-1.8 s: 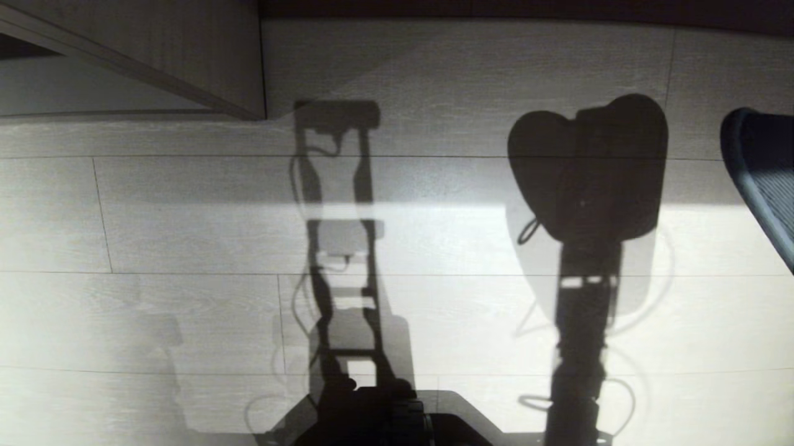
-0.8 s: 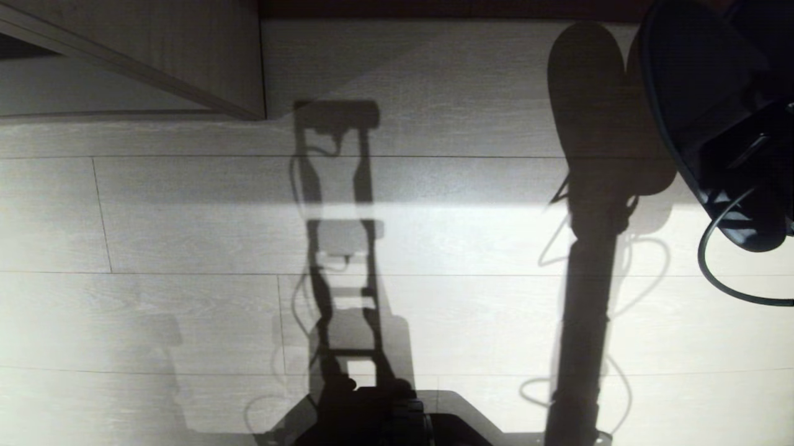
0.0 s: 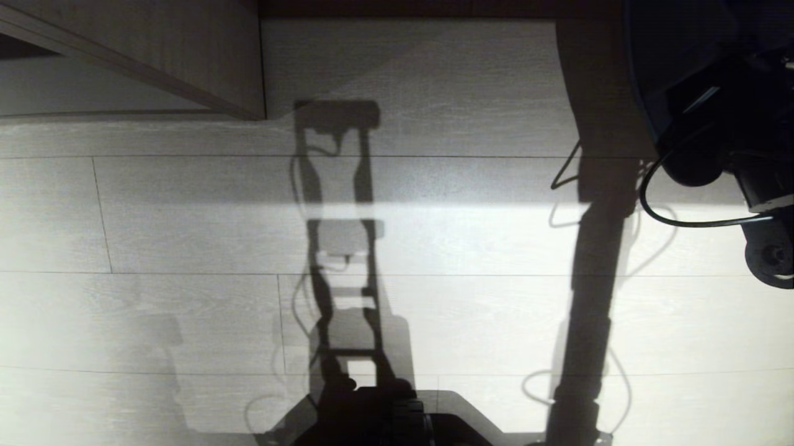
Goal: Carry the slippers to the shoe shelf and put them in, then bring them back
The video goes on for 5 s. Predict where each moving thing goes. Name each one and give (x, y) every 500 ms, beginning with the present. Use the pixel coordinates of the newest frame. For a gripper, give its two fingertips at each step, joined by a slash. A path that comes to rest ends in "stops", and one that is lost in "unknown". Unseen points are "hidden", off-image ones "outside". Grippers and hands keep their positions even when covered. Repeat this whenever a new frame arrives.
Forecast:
dark slipper: (680, 72) (659, 65) (640, 60) (631, 64) (623, 69) (614, 72) (607, 74) (601, 80) (598, 85) stops
dark slipper: (754, 52) (732, 48) (712, 45) (703, 50) (694, 54) (687, 57) (681, 59) (677, 64) (675, 69) stops
robot's right gripper: (711, 46)/(714, 46) (687, 28)/(690, 28) (667, 35)/(669, 34) (651, 49)/(653, 49) (647, 52)/(650, 52) (643, 54)/(651, 54) (624, 55)/(671, 52) (613, 66)/(674, 61) (618, 66)/(688, 59) (621, 61)/(696, 53) (623, 72)/(699, 61)

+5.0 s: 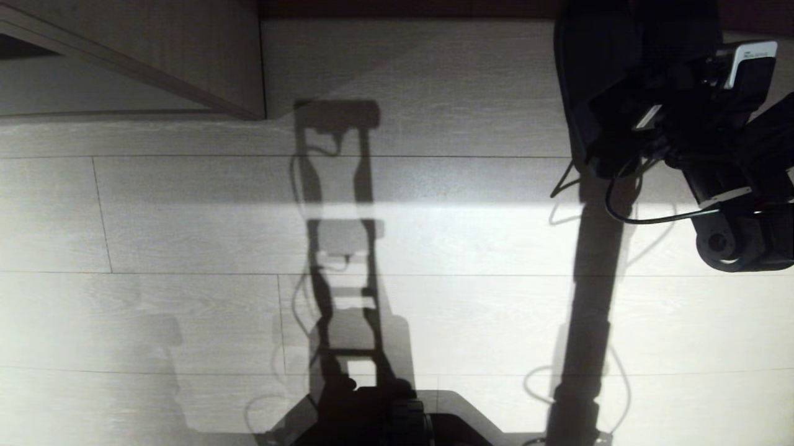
robot's right gripper: (623, 72)/(699, 61) (628, 82)/(707, 69) (633, 110)/(714, 95) (640, 147)/(722, 132) (677, 184)/(721, 176) (738, 241)/(740, 241) outside outside outside stops

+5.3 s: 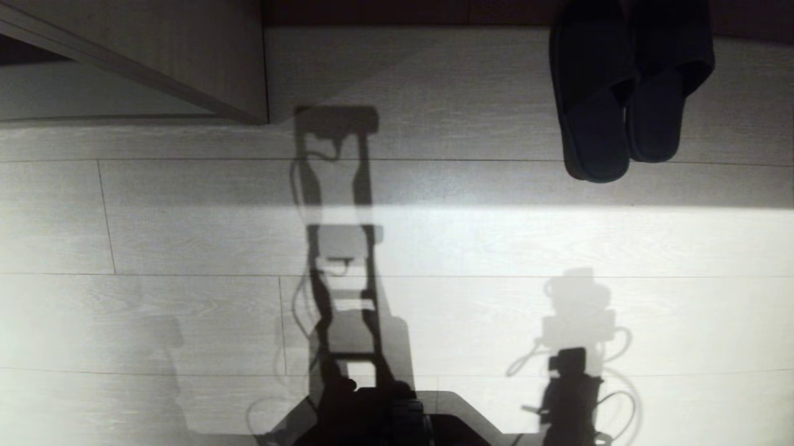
dark slipper: (592, 88) (563, 120) (540, 150) (523, 175) (512, 198) (501, 220) (494, 240) (488, 261) (484, 281) (480, 301) (476, 321)
dark slipper: (667, 73) (628, 101) (595, 133) (571, 162) (554, 186) (538, 209) (527, 230) (519, 251) (514, 272) (508, 292) (505, 312)

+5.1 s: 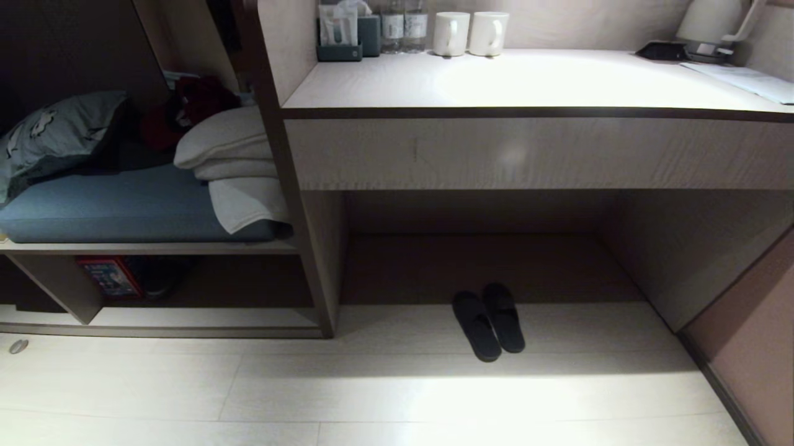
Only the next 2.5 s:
dark slipper: (475, 326) (474, 345) (474, 359) (473, 370) (473, 380) (473, 380)
dark slipper: (504, 317) (501, 337) (500, 351) (499, 361) (499, 372) (499, 372)

